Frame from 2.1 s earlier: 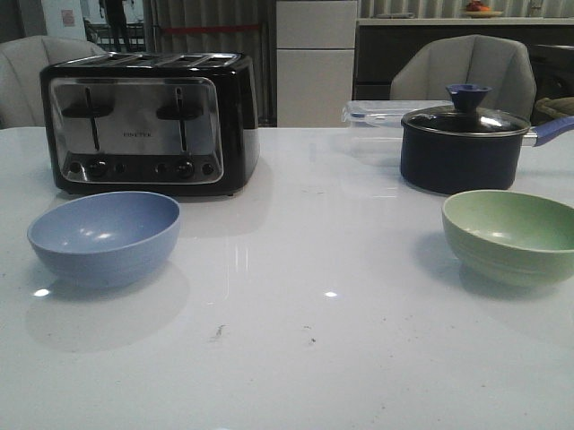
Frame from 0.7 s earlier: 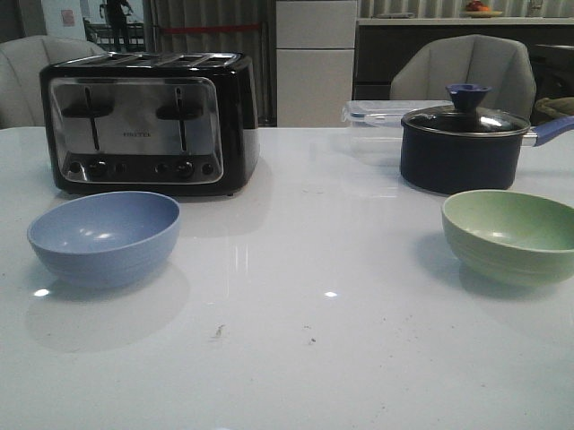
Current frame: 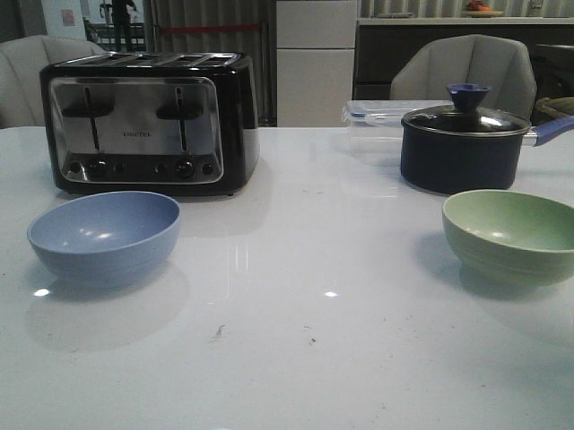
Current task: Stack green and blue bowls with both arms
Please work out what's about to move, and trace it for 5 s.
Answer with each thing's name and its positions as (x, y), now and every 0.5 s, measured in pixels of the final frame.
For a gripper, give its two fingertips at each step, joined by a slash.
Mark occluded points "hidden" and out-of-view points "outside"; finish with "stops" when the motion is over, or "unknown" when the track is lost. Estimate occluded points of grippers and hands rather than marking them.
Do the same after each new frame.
green bowl: (518, 237) (518, 237) (518, 237) (518, 237) (448, 207) (379, 177) (292, 255) (271, 277) stops
robot's left gripper: outside outside outside outside outside outside outside outside outside outside outside/(6, 194)
robot's right gripper: outside outside outside (555, 227)/outside (572, 235)/outside (452, 154)/(469, 154) (325, 238)/(341, 235) (315, 258)/(347, 250) (330, 84)/(385, 81) (505, 84)/(565, 76) (541, 90)/outside

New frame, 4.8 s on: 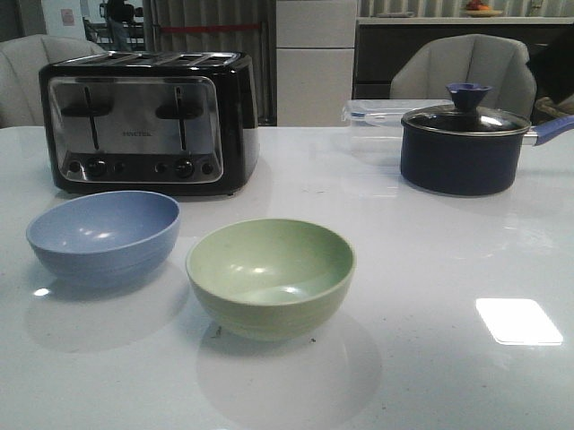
blue bowl: (104, 238) (104, 238) (104, 238) (104, 232) (181, 197) (258, 162) (274, 249) (273, 254) stops
robot's left gripper: outside (16, 218)/(61, 225) (47, 235)/(73, 240) (51, 213)/(63, 215) (88, 89)/(100, 89) (197, 137)/(209, 139) (217, 226)/(229, 228) (197, 216)/(226, 225) (44, 78)/(77, 91) outside outside
robot's right gripper: (541, 89)/outside (541, 90)/outside (541, 90)/outside (541, 90)/outside (541, 90)/outside (541, 90)/outside (541, 90)/outside (541, 90)/outside (541, 90)/outside (552, 97)/outside outside

